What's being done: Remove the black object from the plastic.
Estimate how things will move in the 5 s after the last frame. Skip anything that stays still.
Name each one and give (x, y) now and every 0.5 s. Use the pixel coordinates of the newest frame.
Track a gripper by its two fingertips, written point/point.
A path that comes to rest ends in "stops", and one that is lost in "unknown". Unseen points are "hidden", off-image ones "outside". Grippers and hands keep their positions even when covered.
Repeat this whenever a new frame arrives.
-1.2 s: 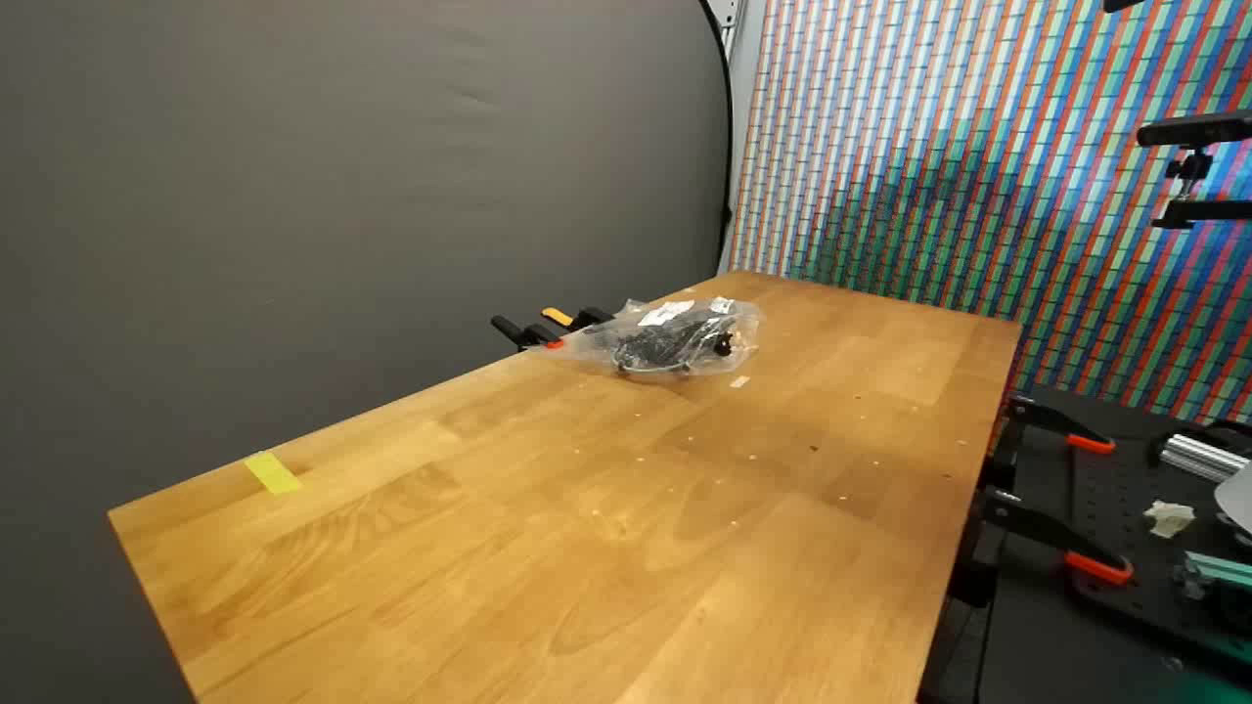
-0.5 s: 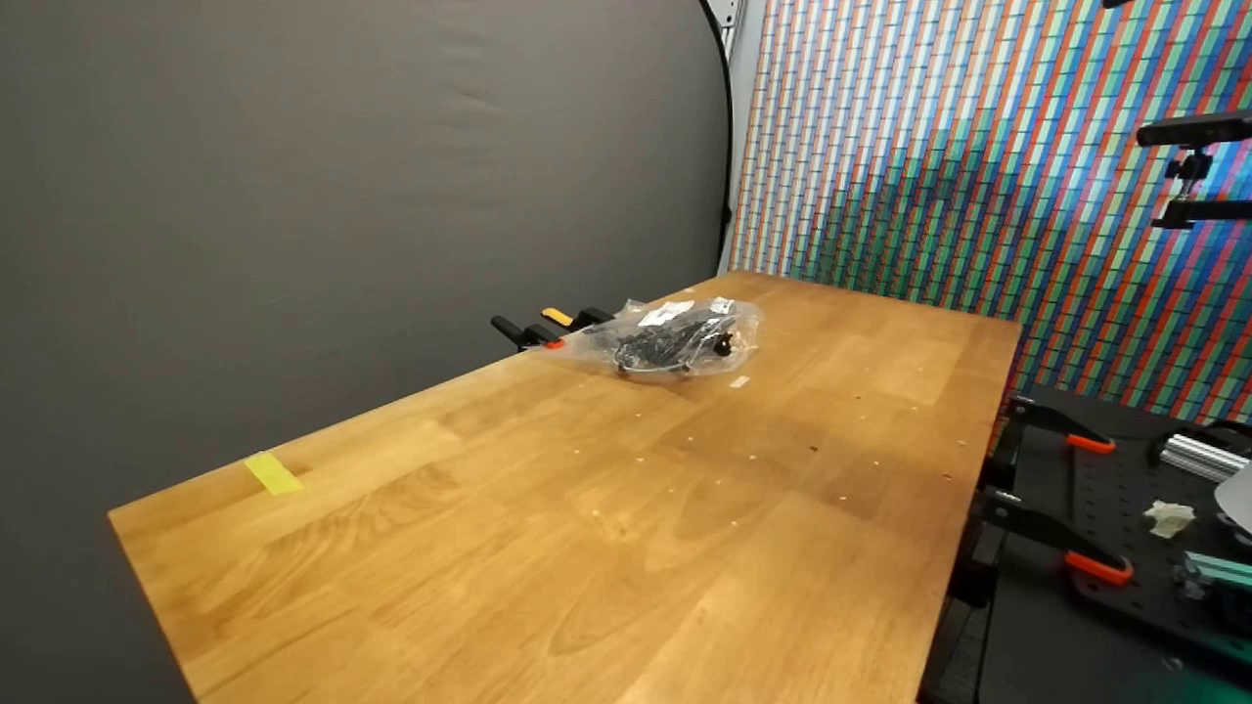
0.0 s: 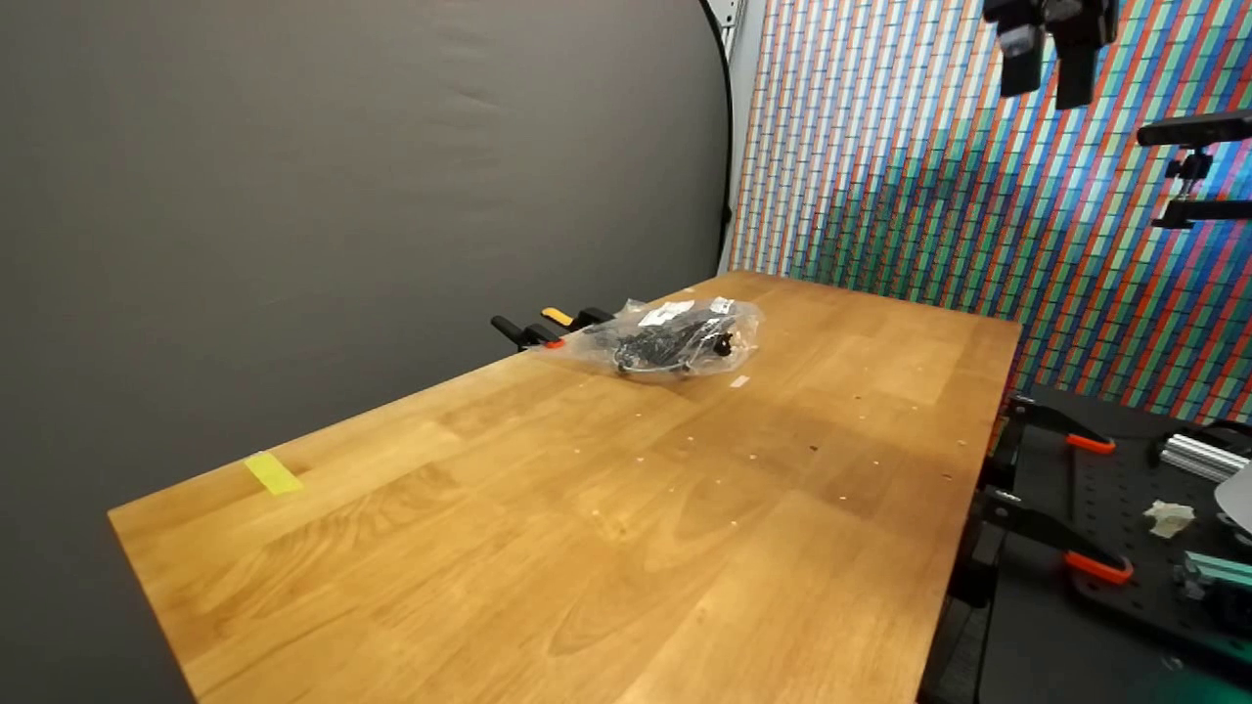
black cable with connectors: (675, 344) (675, 344) (675, 344) (675, 344) (673, 342) (670, 341) (668, 342) (670, 344) (681, 348) (739, 348) (795, 351)
gripper: (1066, 111)/(1019, 102) (1003, 241)/(963, 254) (872, 299)/(829, 311) (798, 324)/(755, 331) (747, 331)/(702, 329) (734, 339)/(689, 330) (719, 347)/(696, 340) (712, 345)/(706, 344) (737, 346)/(730, 345) (804, 315)/(796, 316) (876, 252)/(867, 254)

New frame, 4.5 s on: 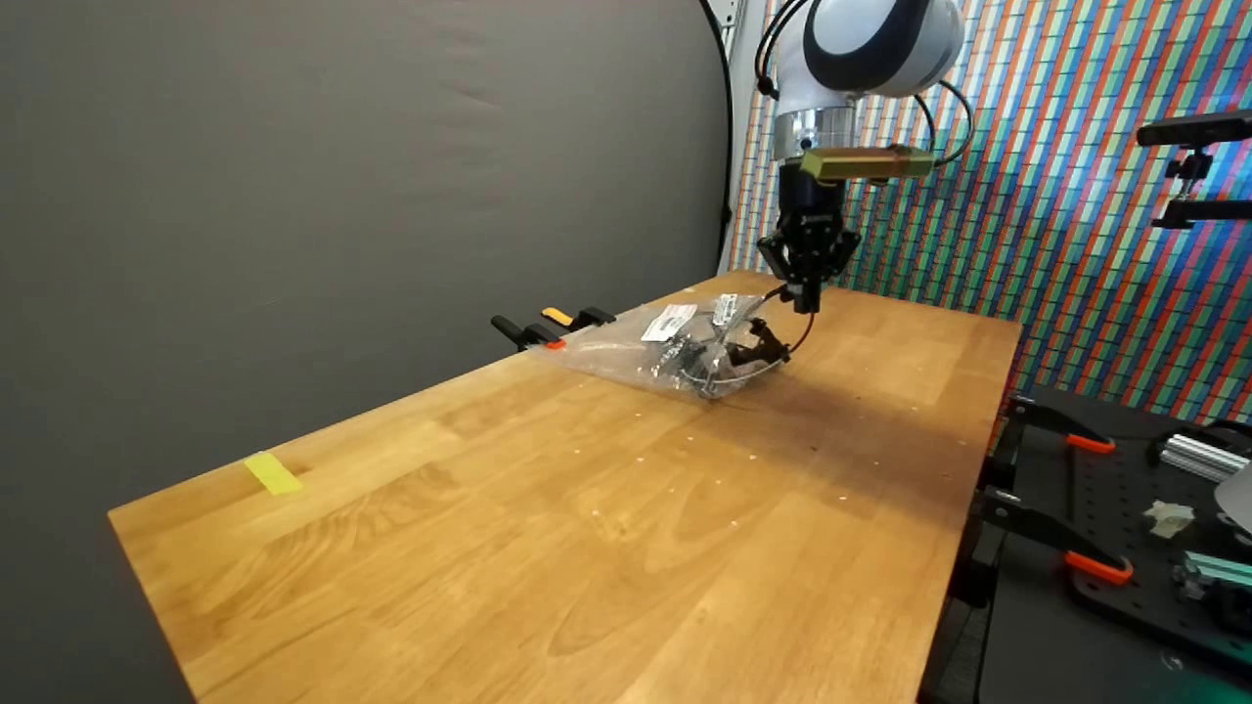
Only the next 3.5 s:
black cable with connectors: (743, 348) (799, 351) (815, 344) (768, 368) (737, 426) (711, 446) stops
gripper: (810, 312)/(802, 313) (880, 248)/(871, 250) (867, 193)/(857, 195) (796, 189)/(786, 190) (774, 332)/(765, 336) (732, 372)/(723, 375) (713, 330)/(672, 339) (721, 237)/(654, 246)

